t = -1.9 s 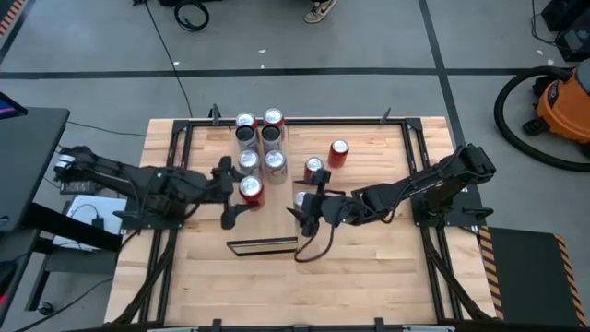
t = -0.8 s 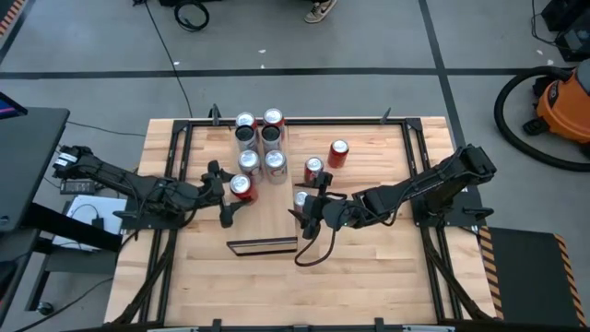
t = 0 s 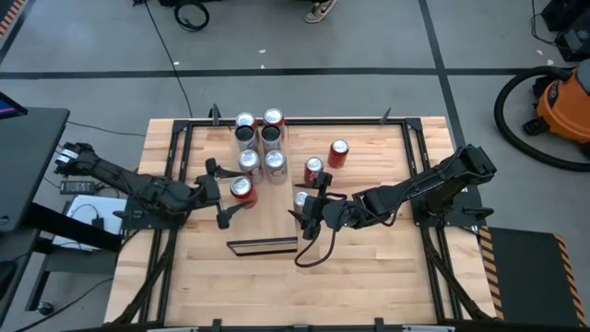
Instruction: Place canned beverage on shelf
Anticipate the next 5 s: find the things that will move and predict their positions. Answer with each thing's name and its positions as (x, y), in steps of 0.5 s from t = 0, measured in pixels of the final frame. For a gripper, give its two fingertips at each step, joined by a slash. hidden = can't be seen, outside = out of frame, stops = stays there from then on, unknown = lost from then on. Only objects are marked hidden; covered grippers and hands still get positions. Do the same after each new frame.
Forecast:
red soda can: (337, 154) (337, 154) (337, 154) (337, 154) (337, 154) (337, 154) (337, 154) hidden (337, 155) (336, 163) (336, 192)
robot's left gripper: (246, 175)/(252, 201) (238, 173)/(244, 201) (221, 178)/(228, 204) (230, 183)/(237, 201) (236, 184)/(241, 198) (232, 197)/(234, 213) stops
robot's right gripper: (289, 210)/(295, 185) (289, 210)/(295, 185) (288, 210)/(295, 185) (288, 209)/(294, 184) (290, 209)/(296, 184) (306, 213)/(312, 190) (322, 179)/(332, 158) (326, 150)/(339, 135) (330, 152)/(344, 139) (331, 167)/(336, 152) (335, 199)/(329, 181)

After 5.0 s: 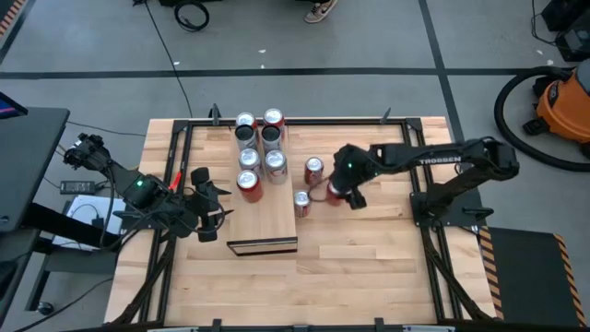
red soda can: (336, 192) (329, 207) (325, 216) (325, 211) (324, 204) (324, 203) (324, 200) (324, 195) (325, 189) stops
robot's right gripper: (335, 199)/(329, 181) (328, 228)/(319, 210) (323, 230)/(315, 206) (333, 221)/(329, 198) (344, 200)/(348, 178) (332, 215)/(341, 195) (339, 190)/(352, 173) (327, 214)/(336, 194) (335, 191)/(346, 172) (333, 203)/(343, 185) (325, 198)/(336, 181)

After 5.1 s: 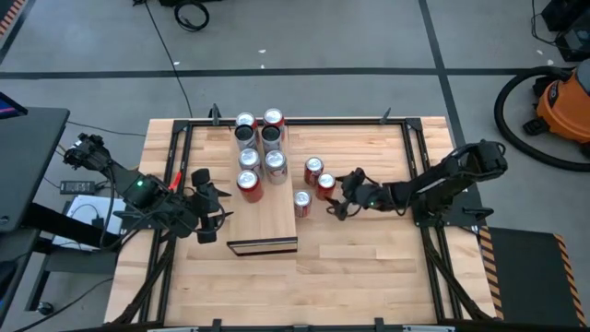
red soda can: (325, 186) (325, 186) (325, 185) (321, 187) (318, 187) (308, 188) (277, 193) (273, 188) stops
robot's right gripper: (324, 197)/(334, 179) (320, 190)/(330, 172) (317, 193)/(328, 175) (312, 196)/(320, 179) (317, 195)/(323, 178) (297, 200)/(299, 179) (269, 202)/(270, 180) (268, 204)/(268, 181) (268, 202)/(269, 178) (269, 197)/(272, 173) (264, 194)/(267, 168)

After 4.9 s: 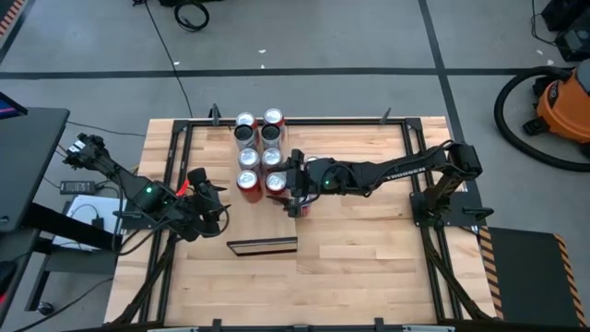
robot's right gripper: (266, 196)/(268, 171) (275, 202)/(274, 174) (282, 220)/(279, 194) (276, 209)/(271, 184) (283, 210)/(282, 184) (294, 210)/(294, 187) (288, 195)/(287, 172) (288, 195)/(291, 172) (279, 196)/(288, 175) (281, 195)/(288, 173) (284, 203)/(284, 180)

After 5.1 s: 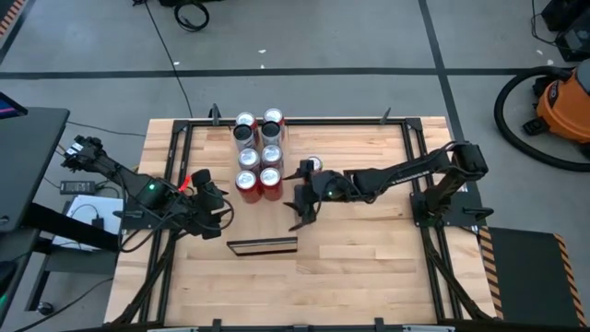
robot's left gripper: (229, 194)/(232, 209) (229, 194)/(232, 209) (229, 194)/(232, 209) (231, 195)/(233, 210) (231, 196)/(233, 211) (231, 193)/(235, 208) (235, 188)/(242, 201) (236, 185)/(243, 198) (229, 194)/(234, 208) stops
robot's right gripper: (283, 202)/(283, 179) (282, 204)/(279, 181) (282, 207)/(284, 183) (275, 199)/(282, 176) (283, 199)/(291, 176) (279, 216)/(283, 192) (278, 212)/(284, 188) (283, 210)/(289, 187) (302, 212)/(308, 190) (313, 211)/(316, 190) (307, 213)/(307, 190)

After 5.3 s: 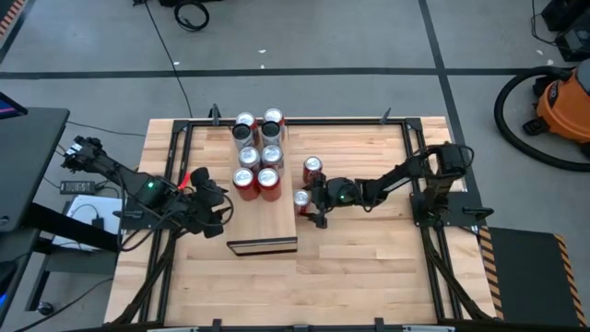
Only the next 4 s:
red and white soda can: (301, 203) (305, 200) (317, 214) (315, 218) (317, 215) (316, 213) (312, 205) stops
robot's right gripper: (298, 214)/(298, 192) (299, 209)/(306, 193) (309, 219)/(319, 203) (307, 230)/(314, 208) (335, 212)/(345, 193) (319, 231)/(325, 210) (327, 202)/(339, 185) (318, 240)/(321, 219) (321, 209)/(331, 191)

